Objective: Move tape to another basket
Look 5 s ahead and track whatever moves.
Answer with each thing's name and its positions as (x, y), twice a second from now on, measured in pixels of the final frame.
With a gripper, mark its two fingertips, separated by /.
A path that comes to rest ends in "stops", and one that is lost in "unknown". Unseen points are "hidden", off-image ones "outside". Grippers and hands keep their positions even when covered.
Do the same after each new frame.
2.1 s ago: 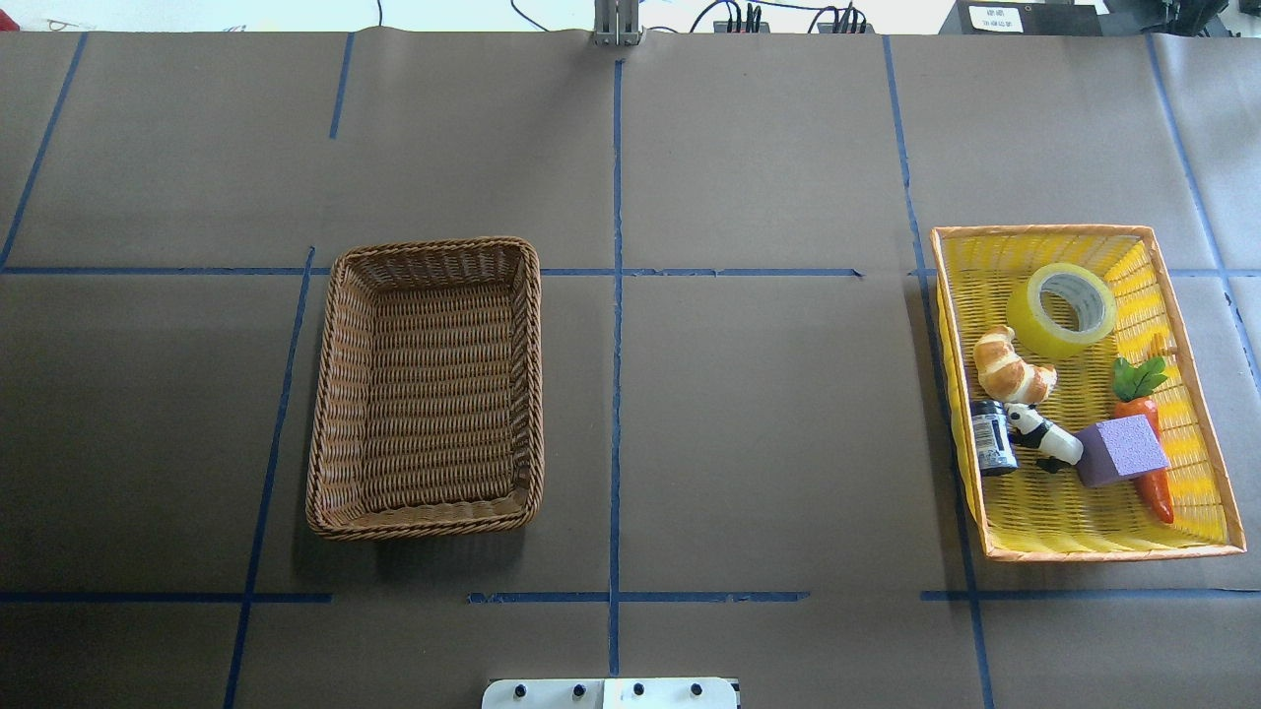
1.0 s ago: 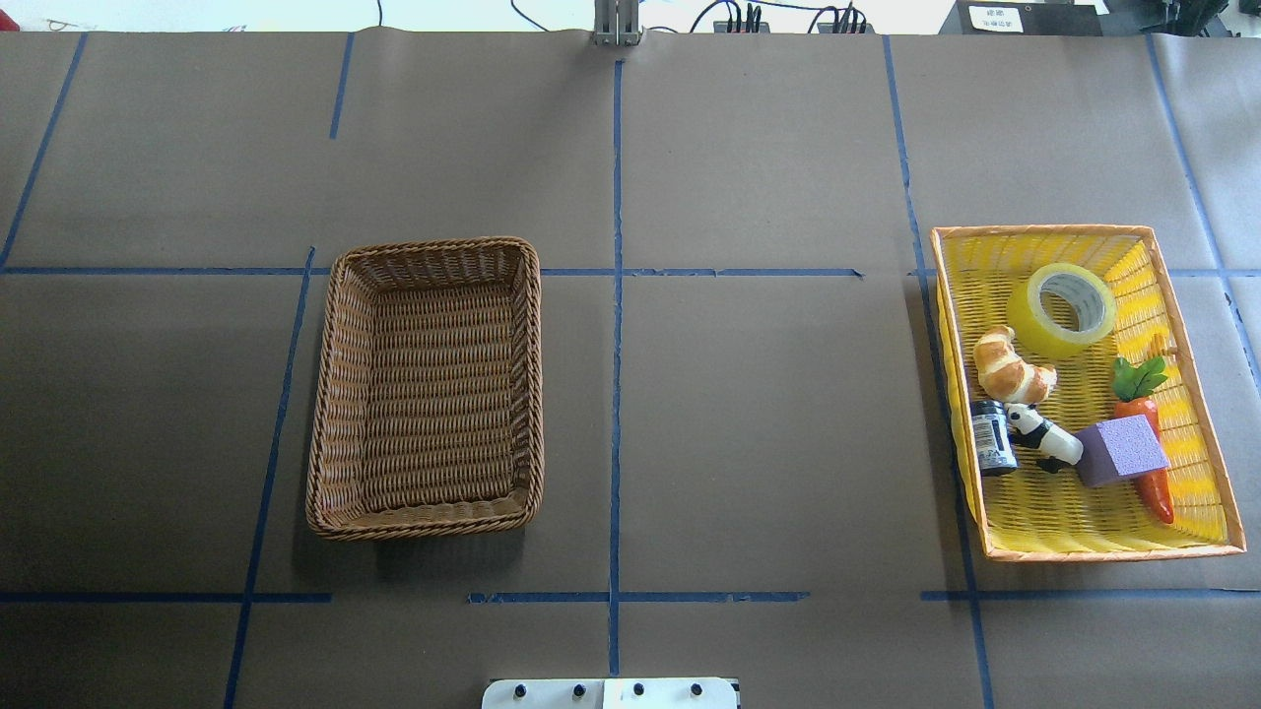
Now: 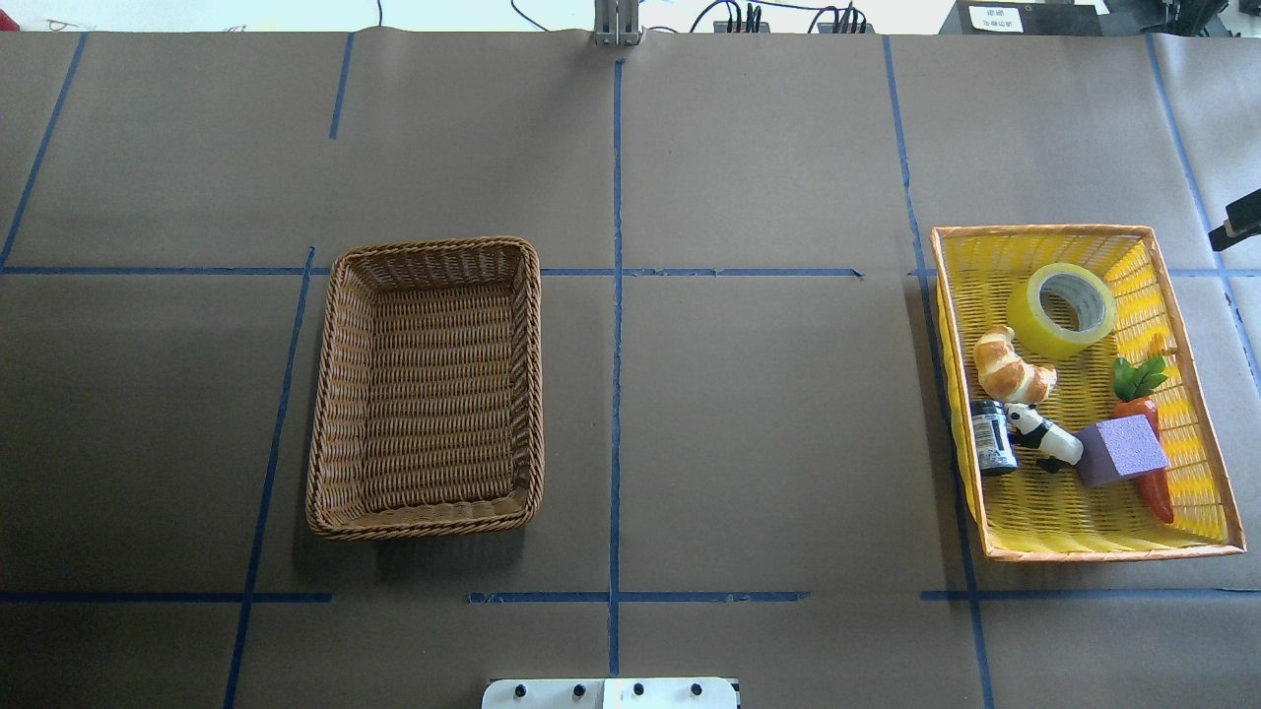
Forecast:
yellow tape roll: (1062, 309) (1062, 309) (1062, 309) (1062, 309) (1062, 310) (1060, 314) (1082, 279) (1091, 206) (1052, 167) (945, 187) (834, 230)
robot's left gripper: outside outside outside outside outside outside outside outside outside outside/(43, 241) (201, 291)/(268, 276)
robot's right gripper: (1214, 245)/outside (1133, 271)/(1202, 272) (1069, 292)/(1136, 293) (1058, 301)/(1125, 302) (1057, 315)/(1119, 316) (1074, 322)/(1101, 322) (1099, 289)/(1112, 289) (1124, 207)/(1136, 211) (1070, 182)/(1081, 188) (968, 208)/(979, 215) (835, 257)/(845, 267)

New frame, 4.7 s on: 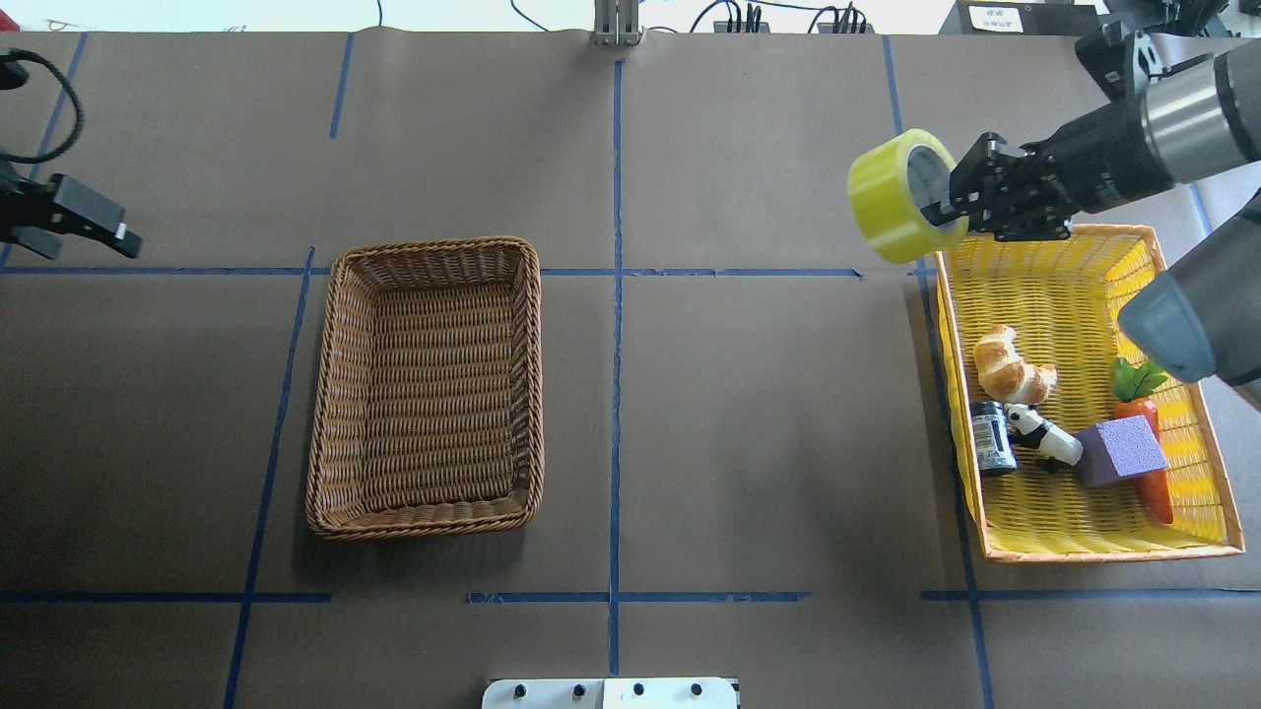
yellow tape roll: (906, 195) (792, 251) (689, 302) (630, 338) (597, 369) (579, 401) (563, 415) (562, 430) (561, 435) (526, 392) (476, 346)
robot's left gripper: (58, 252)/(132, 251) (257, 301)/(319, 276) (358, 339)/(400, 290) (467, 354)/(479, 271) (532, 361)/(517, 254) (547, 379)/(532, 274) (577, 409)/(566, 305) (598, 399)/(593, 333) (601, 366)/(601, 366) (570, 322)/(570, 322) (502, 272)/(502, 271)
robot's right gripper: (922, 223)/(933, 232) (790, 277)/(799, 287) (695, 328)/(701, 339) (629, 359)/(635, 370) (600, 398)/(606, 409) (586, 429)/(592, 440) (568, 440)/(574, 451) (557, 432)/(564, 446) (561, 408)/(586, 460) (566, 406)/(593, 462) (592, 362)/(623, 419)

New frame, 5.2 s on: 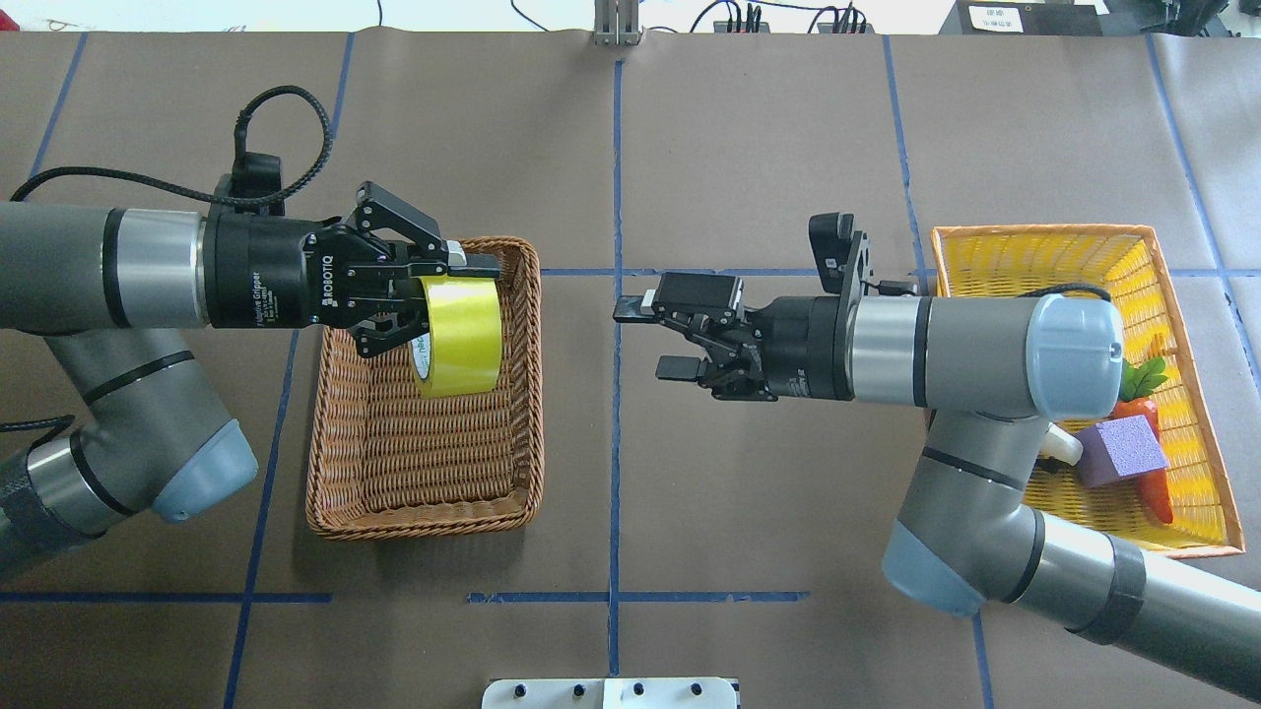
yellow tape roll: (457, 335) (440, 342) (423, 349) (413, 362) (410, 384) (418, 392) (430, 394) (441, 397) stops
robot's left gripper: (499, 279)/(499, 279) (509, 305)/(510, 304) (483, 326)/(483, 326) (461, 344)/(461, 344) (464, 380)/(465, 380) (455, 390)/(456, 390) (468, 393)/(470, 393) (438, 383)/(496, 382) (328, 325)/(412, 336) (152, 252)/(236, 265) outside/(36, 244)
robot's right gripper: (618, 311)/(657, 364) (693, 230)/(747, 272) (801, 214)/(876, 231) (913, 197)/(997, 195) (978, 176)/(1065, 173) (985, 177)/(1072, 175) (988, 185)/(1075, 184) (1015, 191)/(1101, 187) (1182, 229)/outside outside outside

